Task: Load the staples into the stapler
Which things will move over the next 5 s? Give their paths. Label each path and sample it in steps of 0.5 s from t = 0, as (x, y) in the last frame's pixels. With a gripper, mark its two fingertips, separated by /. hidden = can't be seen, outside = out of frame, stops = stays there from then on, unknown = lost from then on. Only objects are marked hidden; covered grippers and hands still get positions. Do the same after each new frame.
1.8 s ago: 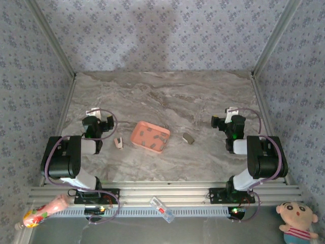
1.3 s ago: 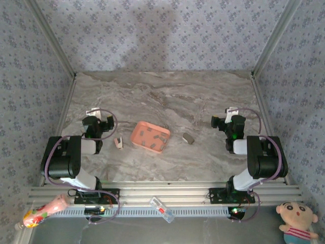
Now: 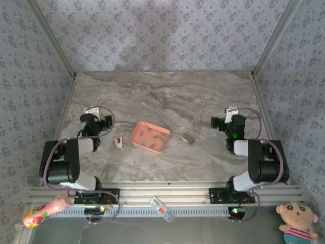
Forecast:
olive green stapler: (188, 138) (188, 138) (188, 138) (188, 138) (185, 133) (179, 131) (175, 133) (175, 132) (174, 132) (170, 133) (168, 134)
robot's left gripper: (93, 117)/(108, 116) (118, 97)/(128, 99) (136, 110)/(144, 114) (136, 110)/(144, 113) (142, 110)/(149, 114) (163, 119)/(165, 129) (171, 126)/(171, 135) (173, 129)/(172, 136) (172, 131)/(172, 134) (166, 130)/(166, 133) (165, 131)/(165, 134)
robot's right gripper: (215, 116)/(232, 116) (187, 118)/(203, 111) (183, 137)/(193, 131) (183, 138)/(189, 134) (182, 130)/(185, 128) (178, 135)/(179, 131) (176, 134)/(176, 130) (175, 133)/(175, 129) (175, 134)/(175, 129) (175, 132)/(181, 126) (170, 134)/(176, 133)

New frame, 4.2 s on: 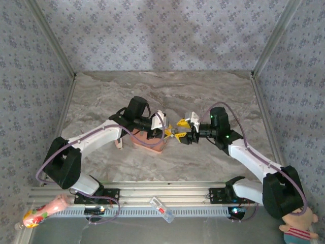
olive green stapler: (173, 132) (167, 133) (169, 134) (169, 136) (170, 135) (170, 133) (179, 123) stops
robot's left gripper: (171, 130)/(171, 134) (165, 130)/(165, 133) (165, 131)/(165, 134) (165, 131)/(165, 135) (168, 133)/(168, 136) (170, 133)/(169, 136) (157, 115)/(163, 127) (131, 117)/(145, 120) (125, 120)/(140, 122) (118, 127)/(133, 125) (113, 133)/(127, 128)
robot's right gripper: (175, 135)/(177, 125) (171, 135)/(177, 132) (171, 131)/(177, 131) (180, 134)/(187, 134) (174, 140)/(179, 129) (169, 141)/(171, 133) (176, 128)/(179, 125) (181, 122)/(186, 122) (180, 122)/(185, 123) (177, 118)/(186, 119) (177, 123)/(188, 125)

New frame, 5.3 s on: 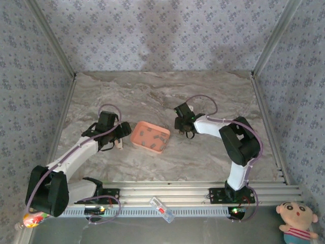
pink and white stapler: (119, 143) (119, 143) (119, 143) (119, 143) (119, 143) (119, 143) (118, 143) hidden hidden (139, 132) (139, 132)
robot's left gripper: (114, 134)/(127, 128) (114, 134)/(128, 129) (114, 134)/(128, 129) (115, 131)/(128, 126) (115, 133)/(127, 130) (112, 142)/(123, 139) (115, 145)/(122, 144) (114, 139)/(119, 138) (124, 125)/(129, 126) (136, 130)/(139, 135) (136, 129)/(139, 134)
robot's right gripper: (179, 124)/(187, 125) (178, 123)/(183, 123) (174, 122)/(182, 122) (163, 117)/(172, 116) (157, 126)/(166, 124) (157, 129)/(166, 127) (157, 131)/(165, 129) (155, 130)/(163, 128) (155, 128)/(162, 125) (149, 128)/(155, 125) (144, 132)/(149, 129)

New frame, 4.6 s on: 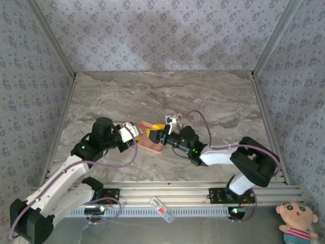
pink and white stapler: (139, 132) (140, 132) (140, 132) (140, 131) (141, 131) (143, 133) (147, 140) (149, 144) stops
robot's left gripper: (136, 131)/(139, 136) (136, 128)/(138, 133) (136, 128)/(139, 132) (137, 128)/(139, 133) (137, 128)/(140, 133) (136, 125)/(143, 137) (145, 134)/(148, 144) (148, 139)/(149, 146) stops
robot's right gripper: (148, 130)/(153, 126) (143, 131)/(148, 128) (141, 130)/(146, 128) (138, 130)/(143, 128) (138, 129)/(140, 128) (144, 129)/(146, 128) (150, 139)/(151, 136) (151, 146)/(150, 142) stops

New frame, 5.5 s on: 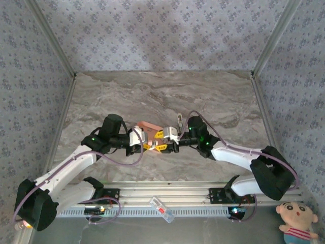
pink and white stapler: (152, 145) (151, 145) (152, 143) (152, 143) (151, 142) (152, 142) (163, 131) (173, 120) hidden (192, 124) (191, 124)
robot's left gripper: (150, 143)/(150, 146) (150, 142)/(150, 146) (148, 138)/(149, 142) (149, 139)/(149, 143) (149, 141)/(150, 144) (150, 141)/(150, 145) (144, 124)/(150, 138) (137, 113)/(150, 121) (138, 119)/(152, 124) (140, 120)/(153, 124) (139, 122)/(153, 127)
robot's right gripper: (155, 147)/(155, 138) (153, 146)/(154, 137) (158, 142)/(161, 135) (157, 146)/(161, 135) (151, 151)/(152, 138) (147, 148)/(147, 143) (160, 133)/(162, 130) (185, 122)/(188, 121) (191, 125)/(195, 125) (188, 121)/(191, 121) (188, 124)/(194, 124)

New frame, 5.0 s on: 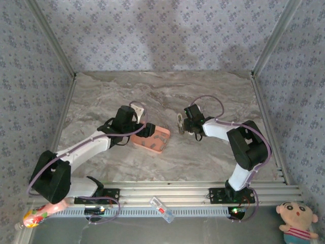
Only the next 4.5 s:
robot's left gripper: (140, 123)/(153, 127) (138, 120)/(151, 123) (137, 120)/(149, 123) (132, 123)/(145, 123) (130, 140)/(140, 135) (133, 143)/(142, 138) (136, 141)/(145, 136) (138, 137)/(147, 133) (130, 131)/(141, 126) (116, 140)/(128, 133)
robot's right gripper: (188, 124)/(195, 124) (187, 117)/(195, 117) (170, 124)/(179, 122) (167, 128)/(177, 126) (157, 126)/(166, 123) (156, 131)/(165, 128) (160, 137)/(168, 136) (161, 147)/(169, 145) (160, 134)/(169, 131) (155, 138)/(163, 133)

